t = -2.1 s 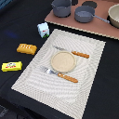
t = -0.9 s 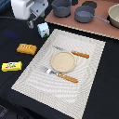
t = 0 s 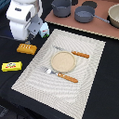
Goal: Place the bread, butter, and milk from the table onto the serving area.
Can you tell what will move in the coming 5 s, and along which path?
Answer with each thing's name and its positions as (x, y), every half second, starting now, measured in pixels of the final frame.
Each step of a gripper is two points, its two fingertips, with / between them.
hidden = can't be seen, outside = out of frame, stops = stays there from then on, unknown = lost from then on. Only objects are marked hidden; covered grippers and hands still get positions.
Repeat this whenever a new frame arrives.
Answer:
toy bread loaf: (27, 49) (27, 49) (27, 49) (27, 49) (27, 49) (28, 48) (33, 45) (40, 41) (48, 43) (53, 49) (60, 51)
gripper: (28, 40)/(35, 29) (27, 47)/(34, 36) (24, 48)/(31, 38) (24, 51)/(30, 41) (24, 53)/(31, 43) (25, 51)/(29, 44) (29, 46)/(35, 41) (36, 42)/(42, 36) (44, 44)/(50, 38) (48, 51)/(55, 45) (55, 52)/(62, 46)

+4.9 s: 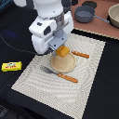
toy bread loaf: (59, 50) (64, 54) (66, 59) (66, 62) stops
gripper: (55, 52)/(62, 46) (60, 56)/(66, 50) (62, 61)/(69, 55) (63, 61)/(74, 51) (53, 52)/(66, 42) (36, 50)/(51, 41) (20, 55)/(36, 47) (15, 57)/(28, 44) (11, 60)/(19, 46) (7, 62)/(13, 49) (6, 65)/(13, 51)

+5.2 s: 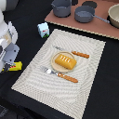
yellow butter box: (12, 66) (12, 66) (12, 66) (12, 66) (14, 66) (19, 61) (25, 58) (32, 62) (40, 71) (47, 80) (50, 85)
gripper: (7, 66)/(13, 52) (6, 70)/(13, 56) (7, 72)/(14, 58) (8, 72)/(14, 58) (10, 69)/(13, 63) (14, 64)/(17, 58) (20, 59)/(23, 53) (28, 64)/(31, 57) (38, 75)/(39, 67) (46, 85)/(48, 78) (50, 90)/(52, 80)

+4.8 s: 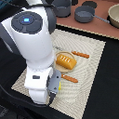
gripper: (48, 88)/(50, 81) (53, 93)/(57, 75) (50, 82)/(54, 62) (44, 69)/(48, 50) (43, 58)/(46, 40) (44, 46)/(46, 30) (46, 37)/(49, 23) (46, 29)/(50, 17) (44, 24)/(47, 12) (41, 24)/(47, 14) (37, 23)/(48, 17)

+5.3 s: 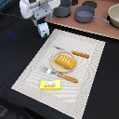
light blue milk carton: (43, 30) (43, 30) (43, 30) (43, 30) (44, 29) (50, 27) (57, 23) (64, 23) (70, 32) (71, 34) (73, 37)
gripper: (37, 23)/(49, 17) (38, 24)/(50, 18) (38, 27)/(50, 21) (38, 30)/(49, 24) (40, 28)/(47, 24) (45, 22)/(53, 19) (51, 14)/(61, 11) (59, 20)/(68, 17) (65, 29)/(74, 26) (66, 32)/(75, 29) (67, 36)/(76, 32)

